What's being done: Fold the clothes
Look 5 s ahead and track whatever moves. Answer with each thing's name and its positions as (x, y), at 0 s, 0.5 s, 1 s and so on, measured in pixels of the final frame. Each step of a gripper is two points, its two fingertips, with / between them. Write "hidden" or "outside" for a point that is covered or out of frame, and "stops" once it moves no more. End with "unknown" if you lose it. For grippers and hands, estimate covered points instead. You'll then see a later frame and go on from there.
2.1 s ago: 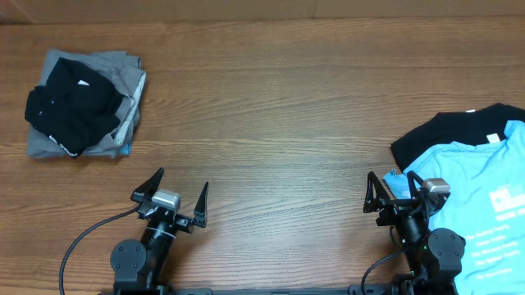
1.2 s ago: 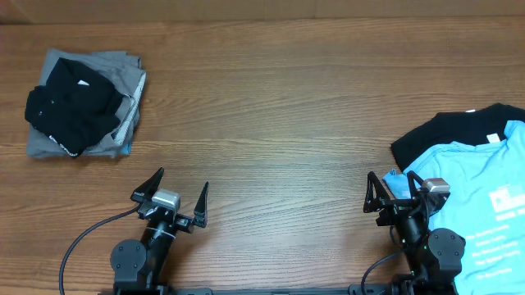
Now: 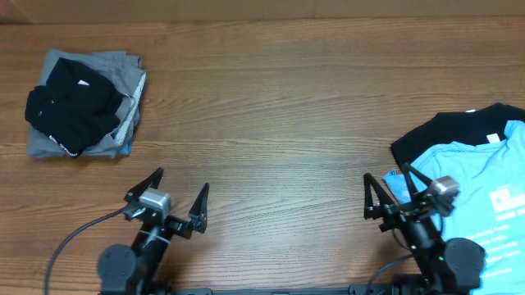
light blue printed t-shirt: (480, 205) (480, 205) (480, 205) (480, 205) (480, 204) (477, 202) (471, 196) (469, 188) (468, 180) (452, 173) (400, 185)
black t-shirt: (468, 182) (468, 182) (468, 182) (468, 182) (468, 182) (468, 182) (466, 182) (461, 182) (456, 182) stops
robot's left gripper: (161, 170)/(204, 182) (139, 148)/(186, 148) (155, 139)/(198, 138) (158, 139)/(200, 137) (162, 143)/(203, 140) (188, 143)/(225, 146) (217, 135)/(250, 144) (298, 132)/(318, 146) (287, 148)/(311, 158) (235, 116)/(267, 128) (146, 102)/(197, 110)
robot's right gripper: (367, 174)/(404, 164) (365, 127)/(403, 139) (409, 129)/(437, 155) (399, 169)/(417, 187) (401, 183)/(408, 190) (410, 165)/(410, 165) (412, 130)/(413, 131) (410, 127)/(410, 128) (444, 64)/(444, 64) outside (242, 73)/(248, 74)

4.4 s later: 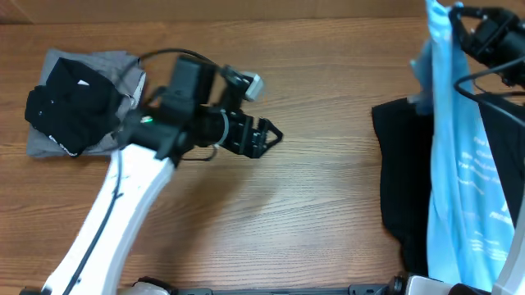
light blue printed t-shirt: (465, 170) (414, 182) (363, 193) (353, 195) (353, 195) (353, 195) (353, 195) (351, 195) (337, 188) (300, 166) (280, 157)
black t-shirt: (453, 182) (453, 182) (453, 182) (453, 182) (453, 182) (453, 182) (453, 182) (453, 182) (451, 179) (439, 165) (431, 156)
robot's left gripper: (250, 124)/(279, 135) (174, 105)/(219, 114) (139, 103)/(191, 112) (270, 114)/(272, 115) (293, 135)/(293, 135) (246, 117)/(247, 117) (244, 117)/(272, 130) (285, 129)/(286, 129) (263, 108)/(264, 108) (214, 60)/(214, 60) (151, 56)/(157, 56)
robot's right gripper: (449, 10)/(449, 10) (285, 37)/(285, 37) (286, 69)/(300, 72) (369, 69)/(384, 76) (383, 91)/(399, 99) (383, 95)/(400, 103) (383, 96)/(406, 107) (383, 102)/(406, 113) (400, 111)/(424, 126) (444, 117)/(465, 135) (431, 156)/(448, 170)

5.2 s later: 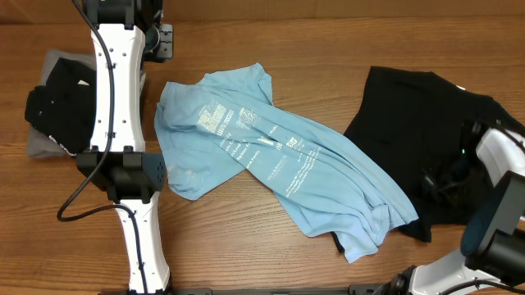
light blue printed t-shirt: (276, 157) (306, 170) (310, 172) (310, 172) (310, 172) (260, 145) (244, 139) (243, 139) (247, 143) (254, 149) (263, 155)
black t-shirt: (428, 154) (447, 171) (450, 174) (450, 174) (450, 174) (426, 153) (410, 152) (409, 152) (415, 154) (424, 157) (432, 164)
robot's left gripper: (150, 56)/(159, 56) (143, 55)/(160, 55) (191, 69)/(213, 71) (246, 89)/(274, 105) (238, 100)/(257, 109) (188, 65)/(189, 65) (178, 61)/(178, 61) (178, 63)/(179, 63) (177, 63)/(179, 63) (177, 63)/(180, 63) (169, 64)/(173, 64)
robot's right gripper: (423, 196)/(425, 198) (500, 234)/(500, 234) (507, 178)/(509, 195) (479, 170)/(482, 189) (466, 165)/(472, 183) (447, 193)/(455, 211) (408, 210)/(419, 236) (435, 178)/(448, 212) (377, 199)/(389, 228) (410, 227)/(410, 227) outside

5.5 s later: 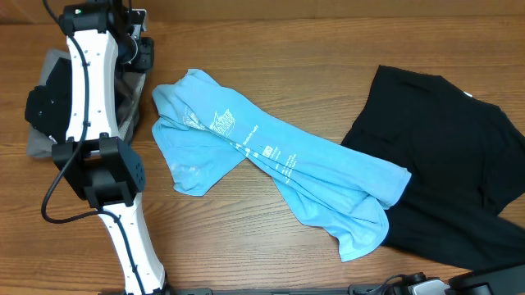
light blue printed t-shirt: (274, 161) (274, 161) (260, 156) (231, 149) (221, 147) stops
black t-shirt: (441, 172) (441, 172) (439, 175) (444, 187) (458, 197) (464, 197) (474, 200) (483, 204) (480, 203) (482, 197) (482, 197)
robot's left gripper: (144, 66)/(152, 66) (250, 99)/(264, 106) (254, 139)/(254, 139) (183, 132)/(183, 132) (206, 121)/(211, 122) (216, 94)/(225, 97) (214, 92)/(224, 95) (214, 92)/(224, 95) (213, 92)/(225, 95) (214, 92)/(225, 95) (207, 85)/(221, 89)
robot's right gripper: outside (472, 174)/(479, 200) (417, 184)/(418, 188) (503, 234)/(503, 236) (502, 162)/(503, 170) (399, 204)/(404, 211) (488, 229)/(489, 235) (481, 185)/(484, 197) (462, 165)/(462, 166) (468, 124)/(470, 136) (483, 107)/(491, 125)

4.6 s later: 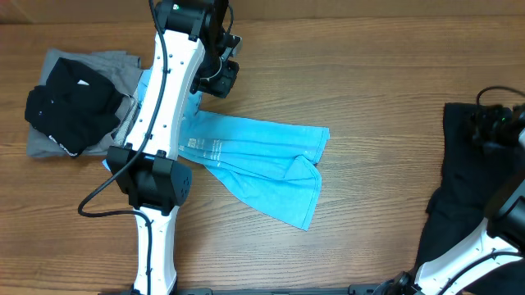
light blue printed t-shirt: (221, 147) (221, 147) (221, 147) (221, 147) (236, 142) (272, 128) (294, 120) (294, 120) (293, 120) (291, 121) (286, 124)
robot's left gripper: (214, 92)/(225, 95) (200, 78)/(218, 83) (149, 68)/(184, 74) (137, 106)/(161, 106) (137, 102)/(165, 102) (136, 98)/(166, 97) (156, 131)/(175, 130) (183, 186)/(203, 183) (192, 185)/(192, 185) (146, 176)/(146, 176) (129, 181)/(130, 180)
robot's right gripper: (466, 119)/(469, 132) (481, 108)/(490, 128) (365, 109)/(386, 118) (315, 129)/(336, 134) (321, 135)/(321, 135) (434, 43)/(451, 57) (419, 80)/(437, 98) (416, 94)/(441, 115) (392, 123)/(417, 142) (365, 203)/(386, 223) (362, 223)/(366, 227)

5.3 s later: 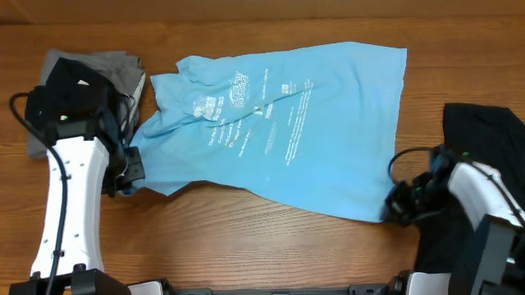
light blue printed t-shirt: (282, 127) (276, 135) (277, 143) (277, 143) (277, 143) (277, 143) (277, 155) stops
robot's left gripper: (123, 188)/(123, 187) (108, 199)/(109, 199) (85, 184)/(119, 170) (149, 141)/(172, 138) (160, 166)/(182, 163) (177, 207)/(178, 206) (138, 216)/(139, 215) (147, 160)/(158, 155) (172, 103)/(192, 100) (171, 67)/(194, 65) (180, 70)/(202, 67)
robot's right gripper: (379, 222)/(379, 222) (440, 207)/(441, 208) (435, 186)/(448, 201) (400, 151)/(415, 167) (395, 163)/(412, 181) (393, 173)/(408, 190) (394, 168)/(410, 184) (398, 152)/(411, 164) (372, 160)/(389, 174) (355, 156)/(371, 167) (354, 162)/(370, 173)

